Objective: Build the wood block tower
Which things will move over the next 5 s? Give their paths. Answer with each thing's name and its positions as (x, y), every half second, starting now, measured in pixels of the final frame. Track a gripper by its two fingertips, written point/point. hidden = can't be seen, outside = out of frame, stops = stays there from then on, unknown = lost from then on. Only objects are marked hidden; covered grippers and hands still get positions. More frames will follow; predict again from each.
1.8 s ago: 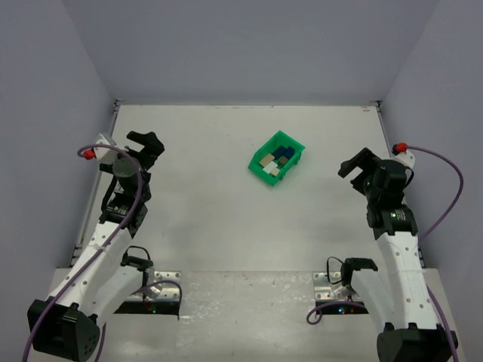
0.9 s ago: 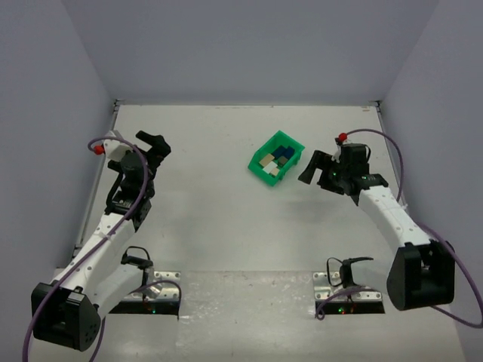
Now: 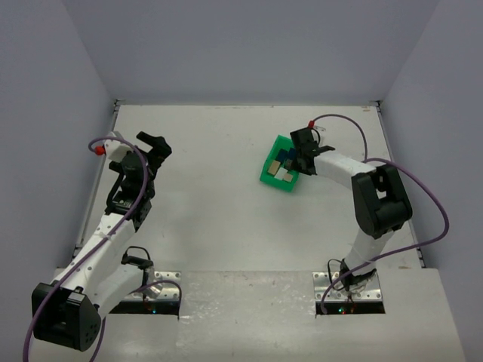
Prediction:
green plastic bin: (285, 163) (308, 165) (327, 170) (330, 171) (320, 167) (317, 169) (336, 162) (338, 149) (335, 139) (350, 140) (352, 140)
tan rectangular block: (274, 167) hidden hidden hidden hidden hidden (297, 189) stops
white rectangular block: (281, 174) hidden hidden hidden hidden (284, 184) stops
blue rectangular block: (281, 156) hidden hidden hidden hidden hidden (297, 167) stops
blue cube: (292, 154) hidden hidden hidden hidden hidden (277, 164) stops
olive roof-shaped block: (288, 164) hidden hidden hidden hidden hidden (266, 174) stops
light wooden cube with marking: (288, 177) hidden hidden hidden (283, 186) hidden (263, 183) stops
robot's left gripper: (141, 154)/(161, 138) (141, 155)/(161, 138) (141, 156)/(161, 139) (139, 157)/(158, 139) (137, 158)/(156, 140) (137, 158)/(156, 140) (138, 158)/(157, 140) (139, 157)/(158, 140) (140, 156)/(160, 139) (154, 149)/(176, 137) (163, 151)/(185, 141)
robot's right gripper: (298, 166)/(303, 169) (323, 168)/(324, 168) (342, 162)/(343, 162) (342, 171)/(343, 170) (316, 164)/(316, 164) (312, 166)/(312, 165) (324, 163)/(324, 162) (355, 167)/(356, 168) (349, 134)/(350, 134) (360, 138)/(368, 144) (321, 135)/(344, 140)

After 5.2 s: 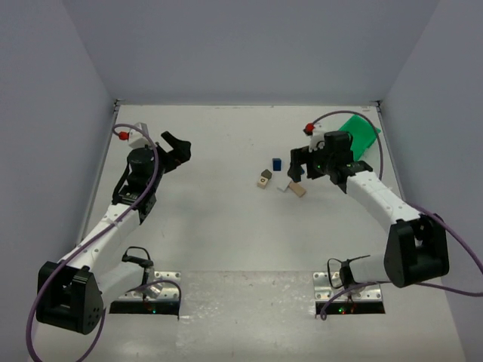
tan rectangular block: (297, 189) (297, 189) (293, 189) (284, 187) (268, 182) (259, 176) (243, 169) hidden hidden hidden hidden
robot's left gripper: (167, 151)/(188, 143) (170, 152)/(192, 144) (172, 152)/(193, 145) (206, 153)/(224, 156) (252, 163)/(267, 169) (269, 171)/(270, 172) (249, 164)/(251, 164) (226, 170)/(228, 170) (211, 184)/(213, 184) stops
robot's right gripper: (289, 171)/(311, 167) (288, 202)/(306, 194) (295, 194)/(300, 191) (281, 189)/(285, 186) (267, 188)/(270, 183) (267, 182)/(271, 177) (268, 183)/(287, 168) (282, 185)/(306, 178) stops

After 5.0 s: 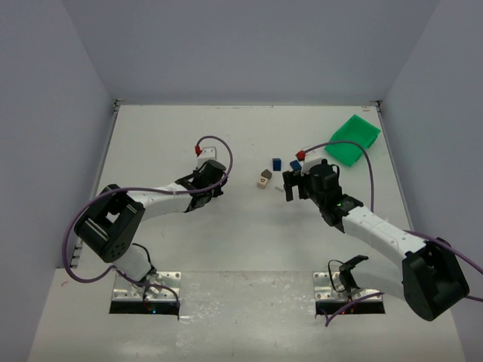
white rectangular block: (284, 184) (284, 184) (284, 184) (284, 184) (284, 184) hidden (272, 190) (261, 189) (259, 187) (254, 182) (241, 182)
robot's left gripper: (213, 185)/(217, 185) (210, 185)/(220, 185) (204, 177)/(229, 176) (206, 139)/(231, 135) (197, 144)/(222, 140) (200, 144)/(225, 141) (237, 159)/(255, 167) (254, 177)/(265, 185) (258, 179)/(261, 181) (257, 176)/(259, 177) (235, 178)/(237, 178)
robot's right gripper: (284, 185)/(308, 178) (285, 185)/(309, 178) (284, 182)/(309, 177) (284, 177)/(307, 184) (274, 179)/(297, 184) (284, 188)/(290, 188) (267, 195)/(271, 190) (257, 193)/(260, 187) (259, 193)/(262, 186) (257, 189)/(261, 182) (260, 191)/(278, 173)

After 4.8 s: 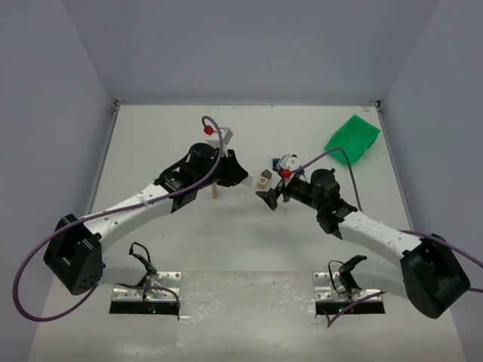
white rectangular block: (245, 179) (232, 186) (228, 188) (225, 190) stops
robot's left gripper: (245, 173)/(247, 173) (232, 180)/(234, 180) (229, 181)/(232, 181) (227, 183)/(229, 183) (226, 183)/(228, 183) (225, 183)/(227, 183) (224, 184)/(227, 184) (224, 184)/(226, 184) (223, 184)/(227, 184) (223, 184)/(229, 185) (221, 174)/(231, 175)
robot's right gripper: (256, 192)/(272, 171) (267, 189)/(288, 176) (271, 188)/(293, 176) stops

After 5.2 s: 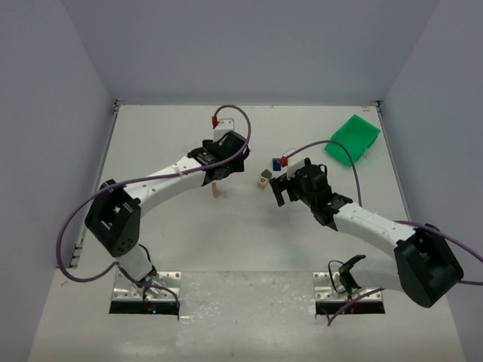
blue rectangular block: hidden hidden hidden (296, 166) (294, 162) (261, 162) (226, 179) (218, 183) stops
robot's left gripper: (217, 162)/(235, 162) (196, 141)/(223, 137) (160, 161)/(182, 147) (159, 160)/(180, 145) (159, 160)/(181, 145) (153, 164)/(174, 147) (142, 168)/(161, 148) stops
robot's right gripper: (273, 190)/(295, 178) (285, 175)/(310, 169) (290, 163)/(313, 159) (291, 171)/(309, 166) (295, 168)/(300, 167) (248, 163)/(251, 157) (218, 184)/(219, 178) stops

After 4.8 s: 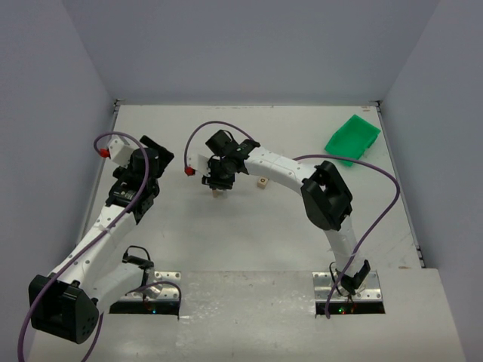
robot's right gripper: (219, 188)/(220, 181) (219, 188)/(220, 179) (218, 193)/(220, 175) (220, 194)/(221, 172) (223, 193)/(224, 169) (223, 192)/(224, 168) (222, 190)/(223, 166) (223, 195)/(224, 171) (215, 178)/(224, 153) (242, 201)/(258, 183) (258, 183)/(281, 176)

